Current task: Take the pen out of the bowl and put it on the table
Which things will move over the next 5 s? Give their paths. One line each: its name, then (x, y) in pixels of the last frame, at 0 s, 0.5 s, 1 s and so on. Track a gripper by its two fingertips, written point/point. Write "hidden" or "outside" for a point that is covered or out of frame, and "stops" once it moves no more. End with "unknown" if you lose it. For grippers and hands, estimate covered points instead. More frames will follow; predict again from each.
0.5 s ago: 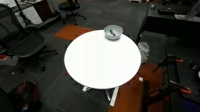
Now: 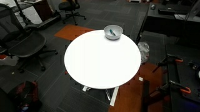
gripper: outside/(164, 4) outside/(159, 2) outside/(142, 1) (135, 5)/(129, 9) (128, 14)/(120, 17) (123, 20)/(116, 24) (120, 24)/(112, 27) (117, 26)/(110, 29) (118, 28)/(110, 31) (117, 29)/(109, 33) (114, 31)/(110, 33)

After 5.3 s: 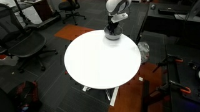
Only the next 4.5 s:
teal and black pen: (113, 33) (114, 29) (115, 24) (113, 24) (110, 30) (106, 35) (103, 41) (102, 43) stops
gripper: (113, 33)/(112, 33) (113, 30)/(111, 30) (113, 22)/(112, 23) (110, 22)/(108, 23) (107, 28)/(105, 29) (105, 35)/(103, 36) (101, 39)/(100, 40) (100, 41)/(98, 42) (100, 36)/(95, 40) (100, 33)/(93, 38)

